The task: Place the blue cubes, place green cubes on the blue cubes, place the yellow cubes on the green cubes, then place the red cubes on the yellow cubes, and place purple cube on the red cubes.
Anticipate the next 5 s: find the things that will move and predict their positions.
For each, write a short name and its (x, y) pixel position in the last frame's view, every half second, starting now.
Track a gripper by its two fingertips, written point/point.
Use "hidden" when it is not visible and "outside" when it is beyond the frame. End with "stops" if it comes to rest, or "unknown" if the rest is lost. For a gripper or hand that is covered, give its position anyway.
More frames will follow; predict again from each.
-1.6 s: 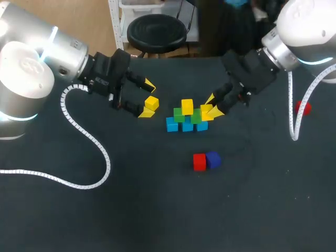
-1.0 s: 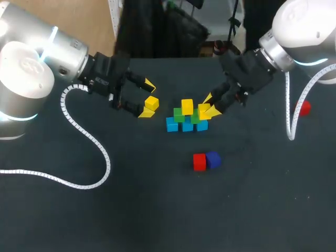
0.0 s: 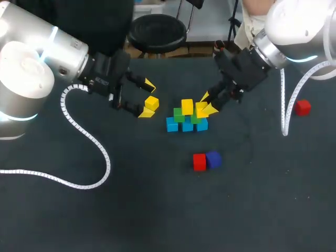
robot's right gripper: (205, 112)/(203, 105) (205, 111)/(203, 105) (203, 111)/(201, 105) (203, 110)/(201, 103) (202, 109)/(200, 102) (200, 108)/(199, 102) (201, 108)/(199, 102) (200, 108)/(198, 102) (200, 107)/(198, 101) (202, 111)/(200, 104) (201, 110)/(200, 103)

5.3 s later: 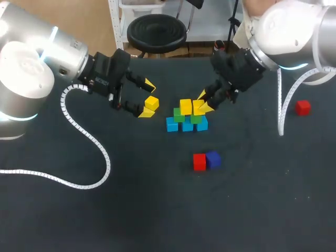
robot's left gripper: (153, 90)/(152, 113) (153, 90)/(152, 113) (153, 90)/(152, 113) (153, 90)/(152, 113) (153, 90)/(152, 113) (153, 90)/(152, 113) (153, 90)/(152, 113) (153, 90)/(152, 113) (148, 87)/(148, 110) (154, 82)/(150, 106) (158, 78)/(151, 100)
robot's right gripper: (201, 110)/(200, 103) (201, 109)/(200, 102) (201, 109)/(200, 102) (200, 111)/(199, 102) (204, 116)/(200, 96) (221, 116)/(216, 94) (233, 115)/(225, 93) (237, 113)/(229, 91) stops

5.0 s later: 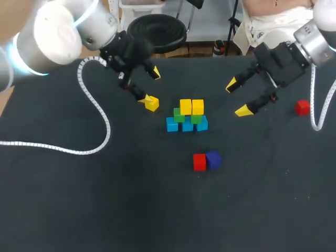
yellow cube: (152, 103) (152, 103) (152, 103) (152, 103) (152, 103) (149, 102) (145, 113) (144, 124) (144, 133) (144, 139) (144, 139)
robot's left gripper: (158, 78)/(151, 100) (152, 84)/(142, 105) (156, 93)/(146, 113) (155, 95)/(144, 115) (156, 99)/(149, 110) (151, 96)/(148, 103) (144, 109)/(145, 115) (142, 122)/(144, 129) (139, 128)/(142, 138) (140, 114)/(141, 136) (138, 122)/(134, 143)

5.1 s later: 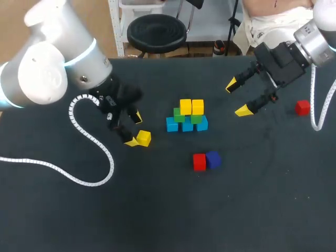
yellow cube: (144, 139) (144, 139) (146, 135) (149, 130) (150, 125) (151, 120) (155, 117) (160, 115) (167, 112) (172, 110) (174, 110)
robot's left gripper: (139, 123)/(135, 144) (141, 122)/(138, 142) (142, 128)/(140, 141) (145, 127)/(143, 135) (143, 118)/(144, 125) (145, 115)/(146, 122) (148, 113)/(149, 120) (152, 117)/(155, 123) (161, 110)/(164, 117) (165, 108)/(168, 115) (167, 108)/(170, 115)

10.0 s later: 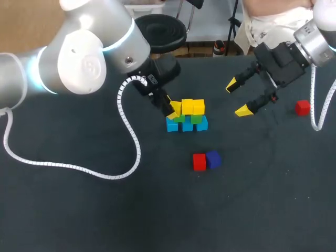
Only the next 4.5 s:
robot's left gripper: (169, 105)/(174, 116) (167, 101)/(174, 118) (158, 99)/(164, 115) (161, 107)/(162, 109) (163, 110)/(163, 110) (165, 114)/(165, 114) (161, 112)/(161, 112) (163, 113)/(163, 113) stops

